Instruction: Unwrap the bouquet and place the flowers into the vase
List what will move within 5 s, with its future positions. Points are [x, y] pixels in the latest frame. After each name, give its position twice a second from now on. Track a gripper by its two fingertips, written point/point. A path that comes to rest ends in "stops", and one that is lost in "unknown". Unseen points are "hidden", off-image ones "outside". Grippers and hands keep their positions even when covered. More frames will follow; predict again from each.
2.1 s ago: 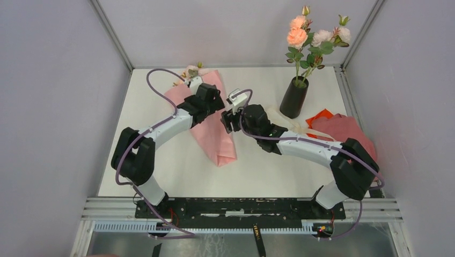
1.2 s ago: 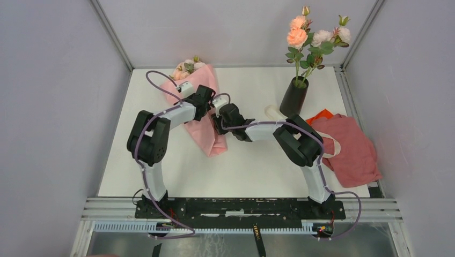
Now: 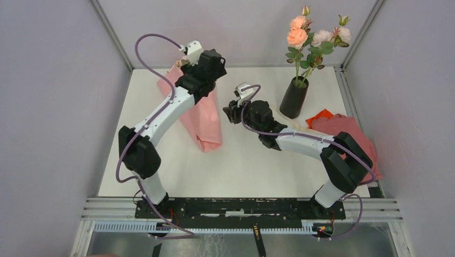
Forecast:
pink wrapping paper: [193, 102] [186, 104] [183, 108] [185, 110] [191, 110] [197, 109] [198, 109] [198, 109] [198, 109] [199, 114] [199, 116]
robot's left gripper: [198, 77]/[216, 68] [180, 122]/[197, 113] [186, 129]/[200, 118] [205, 122]/[218, 112] [217, 108]/[232, 99] [235, 114]/[250, 107] [214, 107]/[231, 99] [191, 126]/[206, 116] [204, 138]/[220, 130] [198, 156]/[215, 148] [208, 160]/[226, 155]
robot's right gripper: [223, 109]/[228, 106] [217, 108]/[222, 104] [213, 114]/[218, 110] [220, 111]/[226, 107] [230, 99]/[237, 96] [245, 96]/[252, 92] [238, 102]/[245, 98] [227, 100]/[234, 96] [223, 100]/[230, 96] [222, 105]/[230, 101] [221, 109]/[228, 105]

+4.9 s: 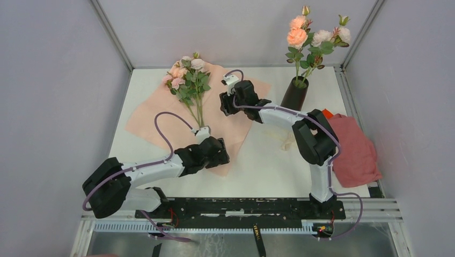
robot's left gripper: [209, 161]/[227, 156] [179, 138]/[195, 126] [163, 135]/[177, 122] [170, 137]/[183, 124] [172, 137]/[185, 124] [173, 138]/[186, 125] [174, 138]/[187, 126] stops
robot's right gripper: [221, 108]/[229, 104] [213, 107]/[220, 102] [198, 118]/[204, 113] [201, 120]/[204, 117] [203, 120]/[203, 120] [202, 120]/[204, 118] [202, 121]/[204, 119] [201, 124]/[204, 121] [199, 125]/[203, 121] [199, 126]/[203, 122] [199, 122]/[203, 118]

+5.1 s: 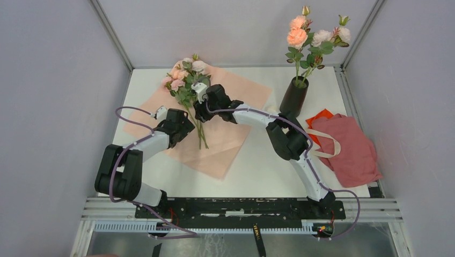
pale blush rose stem: [196, 94] [196, 94] [197, 94] [189, 94] [179, 97] [174, 97] [180, 84] [186, 71] [197, 56] [190, 63] [194, 64]
pink rose stem: [183, 106] [183, 106] [184, 106] [182, 107] [178, 113] stops
peach rose stem: [188, 100] [188, 100] [188, 100] [184, 101] [179, 106] stops
robot's left gripper: [176, 139]/[190, 127] [165, 137]/[178, 123] [164, 138]/[177, 123] [166, 138]/[178, 124] [168, 140]/[180, 126] [170, 138]/[182, 125] [176, 127]/[186, 115] [187, 112]/[195, 102] [204, 90]/[209, 83] [206, 88]/[210, 80] [216, 88]/[218, 86]
robot's right gripper: [196, 117]/[200, 113] [194, 119]/[198, 115] [194, 121]/[198, 117] [194, 119]/[194, 119] [195, 120]/[195, 120] [196, 118]/[196, 118] [207, 111]/[207, 111] [216, 99]/[216, 99] stops

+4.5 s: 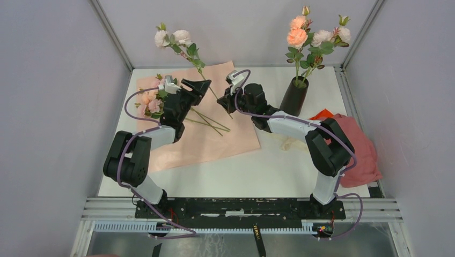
pale blush rose stem: [190, 63] [195, 64] [200, 64] [212, 66] [229, 71] [228, 71] [225, 68] [214, 66] [221, 52] [281, 28] [309, 31]
robot's left gripper: [206, 88]/[211, 80] [217, 88]/[218, 86] [221, 86]/[221, 86] [218, 96]/[218, 96] [231, 104]/[231, 104] [230, 103]/[230, 103] [231, 100]/[231, 100] [231, 99]/[231, 99] [224, 98]/[240, 99] [231, 99]/[247, 101] [232, 103]/[247, 105]
robot's right gripper: [218, 100]/[218, 100] [218, 100]/[218, 100] [218, 101]/[220, 100] [222, 94]/[227, 90] [216, 84]/[222, 79] [217, 85]/[222, 81] [221, 82]/[233, 74] [221, 84]/[221, 84] [229, 75]/[229, 75] [278, 36]/[278, 36] [312, 33]/[312, 33]

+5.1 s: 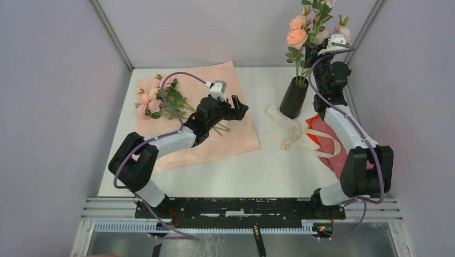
pale blush rose stem: [313, 34] [307, 43] [294, 48] [288, 53] [290, 61] stops
robot's left gripper: [232, 105]/[247, 107] [233, 107]/[248, 109] [235, 108]/[250, 110] [236, 108]/[251, 110] [223, 107]/[238, 104] [203, 106]/[217, 98] [192, 115]/[200, 106] [193, 117]/[199, 108] [188, 120]/[194, 112] [186, 125]/[191, 116] [186, 120]/[190, 112]
robot's right gripper: [307, 42]/[307, 42] [301, 57]/[301, 57] [298, 59]/[305, 57] [299, 66]/[307, 64] [294, 67]/[303, 64] [287, 69]/[296, 66] [268, 74]/[276, 70] [265, 77]/[273, 72] [263, 78]/[270, 74] stops

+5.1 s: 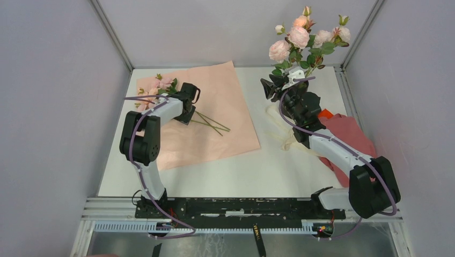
pink rose stem: [176, 115] [176, 115] [176, 112] [176, 111] [181, 98] [189, 83] [209, 68] [211, 68] [207, 69] [211, 70] [229, 56]
robot's left gripper: [186, 121]/[189, 114] [187, 123]/[190, 116] [189, 118]/[190, 115] [190, 116]/[190, 116] [191, 99]/[191, 99] [200, 100]/[200, 100] [215, 93]/[215, 93] [216, 93]/[216, 93] [218, 95]/[218, 95] [221, 94]/[221, 94] [213, 91]/[226, 94]
robot's right gripper: [261, 79]/[269, 75] [261, 79]/[268, 76] [263, 79]/[271, 75] [261, 80]/[269, 76] [256, 81]/[263, 77] [234, 90]/[240, 85] [215, 80]/[224, 72] [211, 84]/[219, 76] [206, 83]/[209, 80] [211, 83]/[211, 83] [223, 75]/[223, 75]

